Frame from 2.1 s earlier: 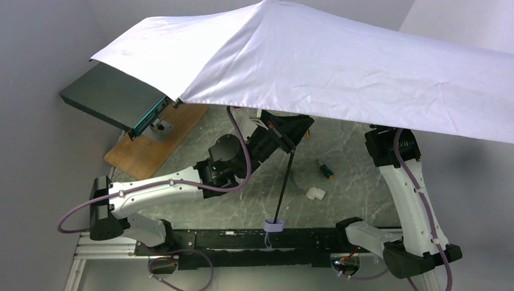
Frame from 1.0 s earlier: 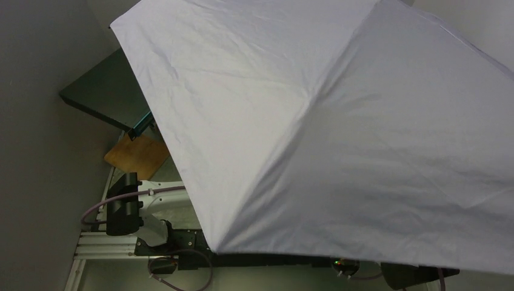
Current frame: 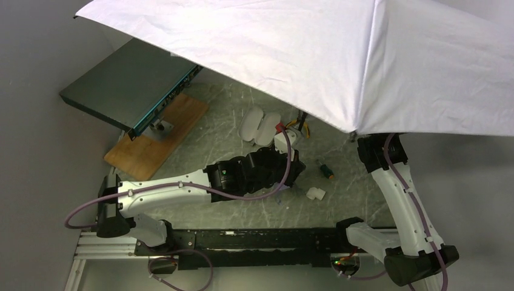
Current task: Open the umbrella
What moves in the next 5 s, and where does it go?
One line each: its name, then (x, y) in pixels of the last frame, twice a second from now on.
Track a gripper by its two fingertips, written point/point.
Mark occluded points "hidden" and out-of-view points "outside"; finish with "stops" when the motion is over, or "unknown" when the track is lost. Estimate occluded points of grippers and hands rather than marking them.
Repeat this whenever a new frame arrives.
lavender umbrella: (329, 58) (317, 57) (301, 77) (296, 114) (290, 152) (286, 139) (288, 108) (297, 58) (298, 54) (301, 92) (301, 126)
robot's left gripper: (305, 166)/(306, 166) (294, 155)/(314, 169) (268, 130)/(286, 147) (275, 97)/(285, 113) (294, 94)/(294, 94) (293, 73)/(293, 74) (286, 80)/(297, 92) (271, 116)/(280, 131) (292, 160)/(293, 165) (291, 178)/(292, 178) (294, 177)/(294, 178)
robot's right gripper: (310, 64)/(310, 64) (298, 68)/(298, 68) (286, 86)/(286, 86) (276, 115)/(276, 115) (271, 120)/(271, 120) (266, 141)/(267, 138) (266, 138)/(266, 137) (273, 116)/(273, 115) (274, 108)/(274, 108) (274, 125)/(274, 125) (274, 134)/(274, 133)

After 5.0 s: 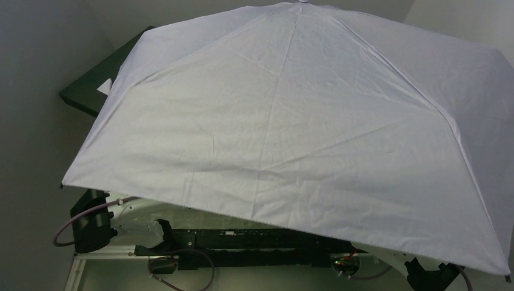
lavender umbrella: (301, 127) (309, 130) (332, 108) (362, 89) (349, 71) (346, 70) (344, 69) (337, 82) (327, 125) (334, 142) (339, 153)
robot's left gripper: (294, 177)/(294, 177) (286, 175)/(286, 175) (285, 184)/(285, 184) (290, 175)/(290, 175) (287, 168)/(287, 168) (287, 171)/(288, 171) (287, 172)/(287, 172) (273, 170)/(291, 180) (214, 161)/(237, 167) (143, 149)/(173, 150) (128, 127)/(164, 129)
robot's right gripper: (274, 134)/(274, 133) (279, 133)/(288, 122) (305, 82)/(318, 79) (324, 97)/(334, 103) (338, 112)/(352, 123) (320, 90)/(333, 99) (327, 77)/(334, 83) (323, 80)/(324, 81) (322, 94)/(323, 94) (326, 98)/(327, 98) (322, 99)/(324, 99)

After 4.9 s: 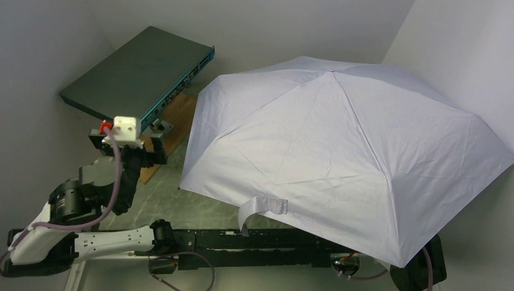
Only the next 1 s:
lavender umbrella: (339, 154) (341, 141) (339, 137)
robot's left gripper: (127, 130)/(163, 132) (139, 119)/(170, 119) (133, 121)/(162, 116)

